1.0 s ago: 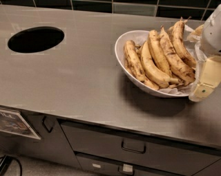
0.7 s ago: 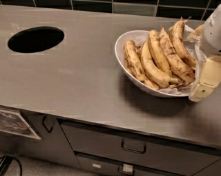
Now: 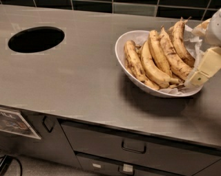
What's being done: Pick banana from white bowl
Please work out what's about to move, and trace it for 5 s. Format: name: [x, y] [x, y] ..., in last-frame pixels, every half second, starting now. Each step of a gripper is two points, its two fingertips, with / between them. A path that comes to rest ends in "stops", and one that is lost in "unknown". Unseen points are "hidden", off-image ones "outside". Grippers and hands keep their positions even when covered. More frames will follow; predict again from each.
robot gripper: [187, 85]/[192, 32] [181, 75]/[192, 29] [177, 74]/[189, 29] [171, 65]/[191, 28] [167, 53]/[195, 24] [166, 44]/[194, 19] [163, 41]/[183, 25] [165, 43]/[183, 28] [167, 42]/[182, 29] stops

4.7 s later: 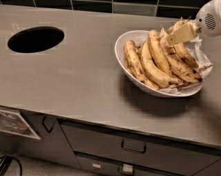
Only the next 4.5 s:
spotted yellow banana: [181, 45] [181, 45] [181, 45] [181, 45] [182, 46] [182, 46] [181, 43] [180, 37] [177, 28] [180, 22]
robot gripper: [167, 42]/[182, 29] [167, 43]/[182, 30] [166, 44]/[182, 31] [166, 44]/[182, 31] [168, 43]/[181, 32] [170, 42]/[180, 34] [170, 40]/[180, 32] [171, 36]/[179, 28] [172, 30]/[179, 21] [177, 25]/[184, 14]

